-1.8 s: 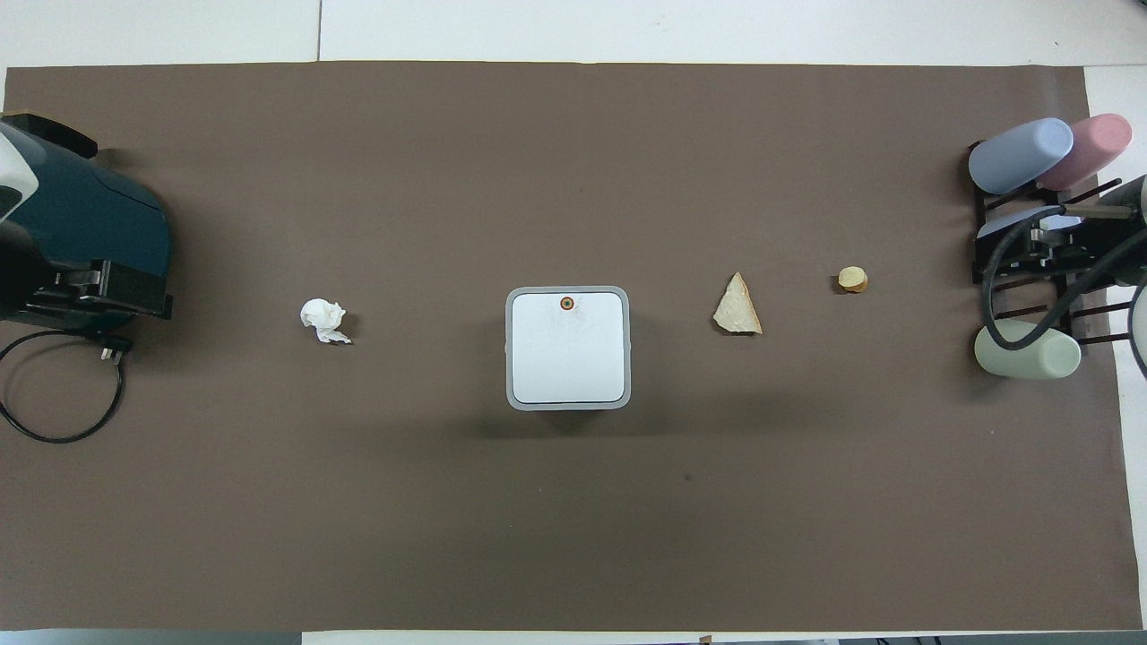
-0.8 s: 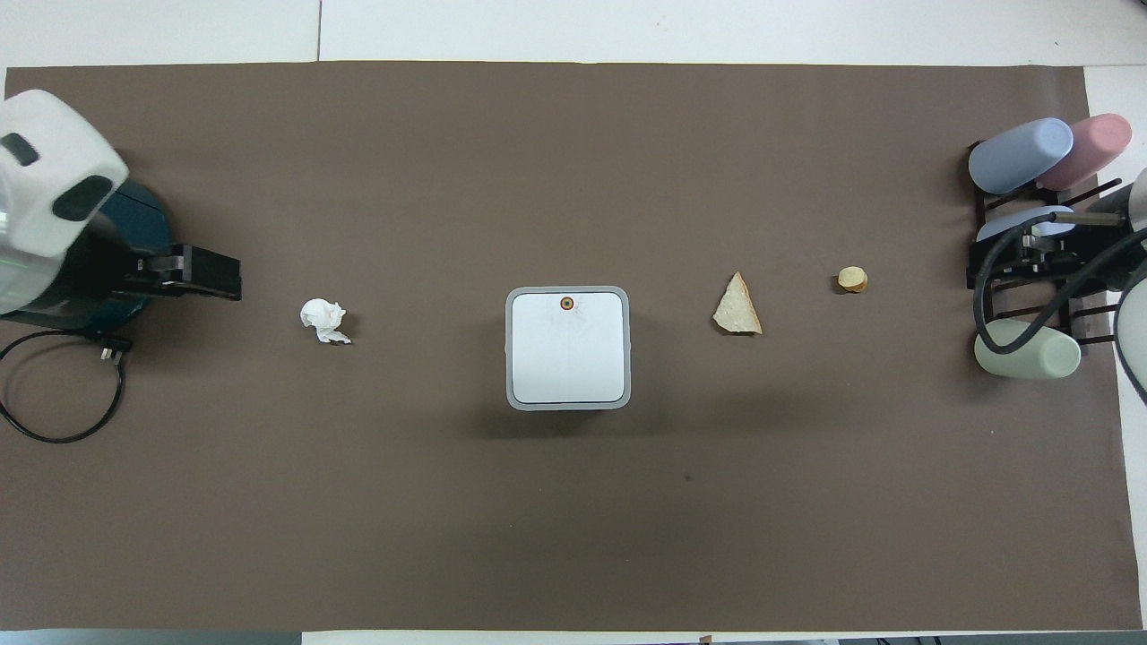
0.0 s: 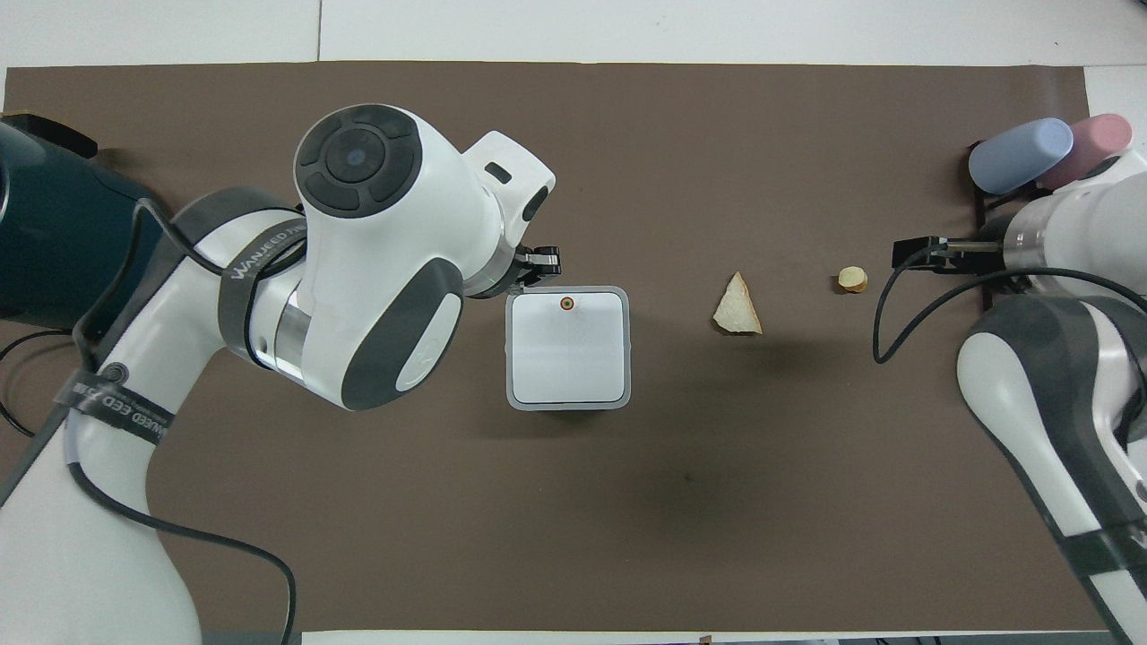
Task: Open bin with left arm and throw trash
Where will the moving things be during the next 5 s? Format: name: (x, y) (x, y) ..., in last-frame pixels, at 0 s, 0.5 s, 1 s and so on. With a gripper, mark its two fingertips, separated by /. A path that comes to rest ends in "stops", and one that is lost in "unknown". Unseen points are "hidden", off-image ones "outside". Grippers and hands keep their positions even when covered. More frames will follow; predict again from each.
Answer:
white bin lid: (566, 348) (566, 348) (566, 348) (566, 348) (566, 348) (566, 348) (566, 348) (566, 350) (566, 367) (566, 392) (566, 392)
small bread chunk: (851, 279) hidden hidden (852, 278) (858, 273) (876, 275) (891, 294) (859, 304) (821, 299) hidden hidden
robot's left gripper: (522, 280)/(521, 280) (551, 294)/(550, 294) (558, 299)/(558, 299) (561, 299)/(560, 299) (561, 300)/(561, 300) (562, 300)/(561, 300) (560, 300)/(559, 300) (520, 302)/(520, 301) (421, 281)/(420, 281) (349, 285)/(318, 282) (339, 301)/(273, 299)
robot's right gripper: (961, 256)/(885, 252) (885, 254)/(821, 254) (894, 270)/(832, 284) (874, 275)/(839, 285) (863, 274)/(859, 276) (891, 286)/(887, 287) (912, 315)/(907, 317) (848, 312)/(844, 313) (703, 303)/(698, 302) (608, 329)/(604, 328) (617, 337)/(591, 331)

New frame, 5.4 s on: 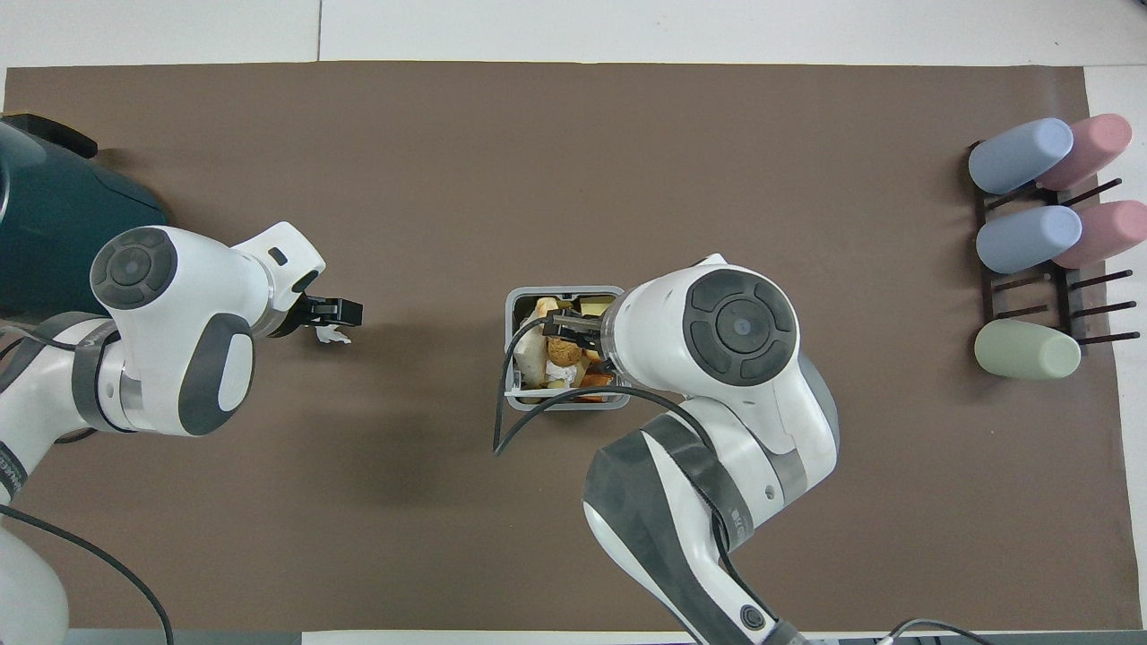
crumpled white tissue: (324, 321) (324, 322) (326, 313) (368, 275) (503, 308) hidden hidden hidden hidden hidden (588, 310)
robot's left gripper: (345, 313)/(282, 311) (340, 312)/(306, 311) (325, 302)/(315, 301) (377, 247)/(368, 248) (516, 293)/(507, 294) (565, 318)/(556, 318) (576, 340)/(567, 340) (590, 343)/(555, 344) (593, 337)/(522, 338) (557, 295)/(482, 303) (390, 228)/(312, 247)
robot's right gripper: (640, 349)/(568, 333) (703, 310)/(629, 298) (898, 269)/(820, 274) (930, 276)/(850, 281) (824, 277)/(757, 289) (795, 297)/(743, 333) (780, 301)/(739, 347) (772, 301)/(736, 346) (754, 312)/(742, 328) (759, 319)/(752, 325) (739, 326)/(730, 331)

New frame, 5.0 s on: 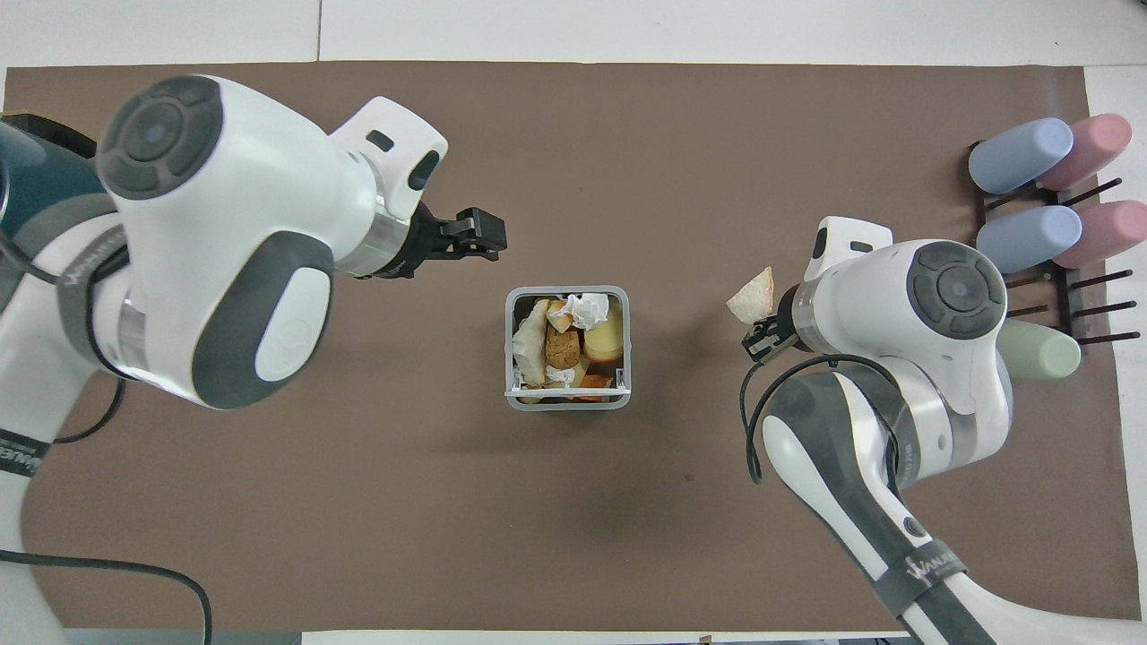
triangular bread slice: (754, 299) (684, 310) (596, 338) (571, 317) (569, 319) (574, 331) (584, 346) (597, 362) stops
robot's left gripper: (408, 229)/(330, 248) (175, 255)/(88, 261) (117, 288)/(16, 288) (155, 273)/(58, 271) (164, 275)/(65, 270) (153, 283)/(54, 279) stops
robot's right gripper: (748, 324)/(739, 330) (641, 362)/(631, 366) (608, 370)/(598, 373) (582, 344)/(571, 347) (576, 352)/(565, 354) (585, 367)/(574, 369) (611, 361)/(547, 370) (714, 286)/(639, 286) (871, 255)/(794, 249) (986, 267)/(900, 257) (1088, 268)/(986, 260)

